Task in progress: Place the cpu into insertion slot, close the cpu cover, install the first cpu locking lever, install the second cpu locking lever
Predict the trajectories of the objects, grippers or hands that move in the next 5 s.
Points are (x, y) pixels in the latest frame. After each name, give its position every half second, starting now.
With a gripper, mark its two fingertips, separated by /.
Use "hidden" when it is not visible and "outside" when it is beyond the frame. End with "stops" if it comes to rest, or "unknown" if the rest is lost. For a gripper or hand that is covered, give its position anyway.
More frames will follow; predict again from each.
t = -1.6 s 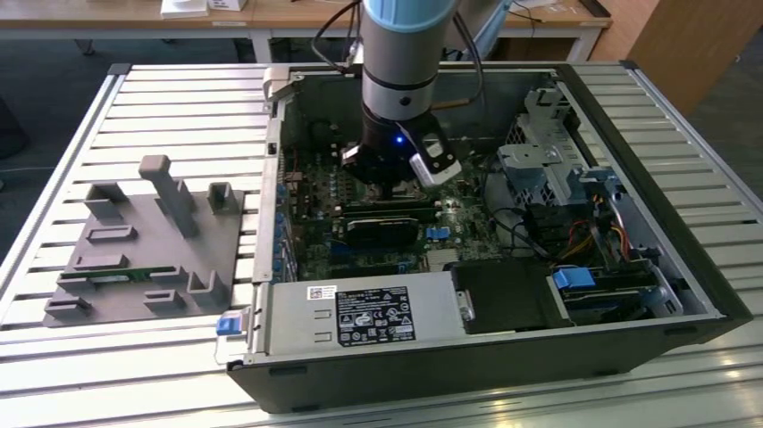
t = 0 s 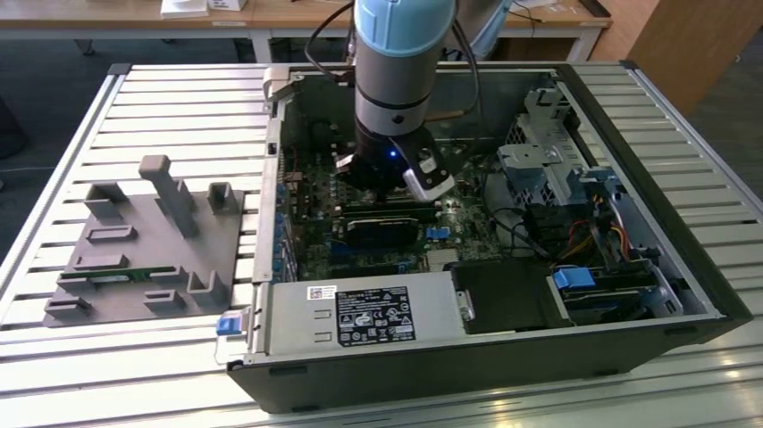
gripper: (380, 204)/(379, 205) (374, 207)/(373, 207) (372, 209)/(371, 209) (369, 209)/(368, 209) stops

